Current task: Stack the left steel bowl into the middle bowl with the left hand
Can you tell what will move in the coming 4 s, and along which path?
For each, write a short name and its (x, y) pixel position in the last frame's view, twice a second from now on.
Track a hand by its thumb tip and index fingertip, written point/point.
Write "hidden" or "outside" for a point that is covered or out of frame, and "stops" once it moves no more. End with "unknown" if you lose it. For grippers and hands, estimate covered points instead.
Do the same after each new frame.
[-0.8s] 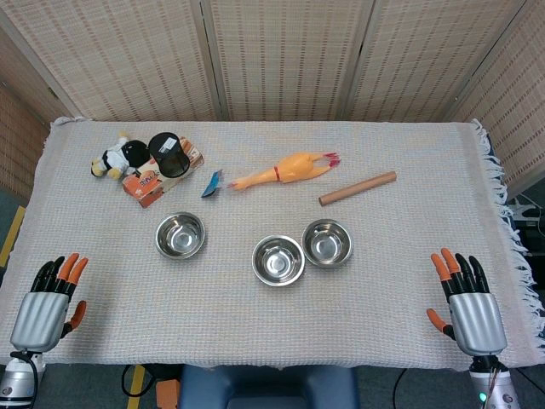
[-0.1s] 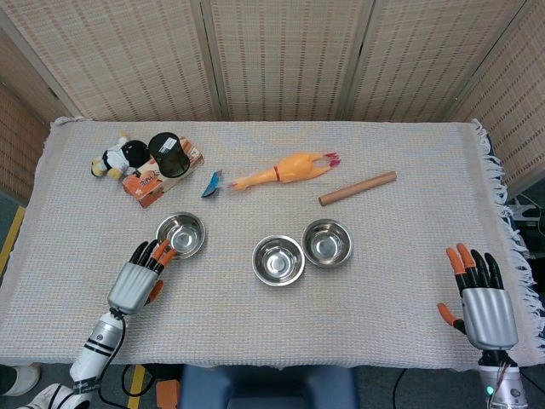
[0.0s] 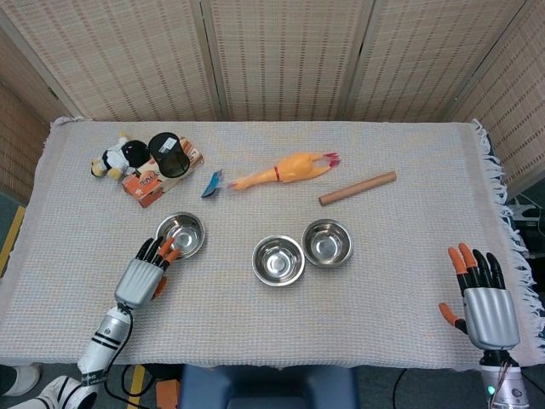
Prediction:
steel bowl: (181, 236) (190, 230) (209, 232) (261, 256) (278, 259) stops
steel bowl: (327, 243) (327, 243) (327, 243) (327, 243) (327, 243) (327, 243) (327, 243) (319, 243) (296, 242)
left robot hand: (165, 278)/(178, 251) (177, 264)/(185, 244) (198, 257)/(201, 244) (246, 277)/(253, 264) (245, 279)/(261, 254) (175, 287)/(189, 252) (99, 289)/(99, 248) (79, 287)/(75, 246) (80, 287)/(77, 246)
right robot hand: (441, 304)/(451, 249) (443, 307)/(454, 251) (445, 310)/(456, 253) (447, 315)/(459, 256) (443, 312)/(453, 254) (408, 295)/(407, 244) (354, 274)/(347, 250) (328, 267)/(323, 251) (306, 269)/(301, 254)

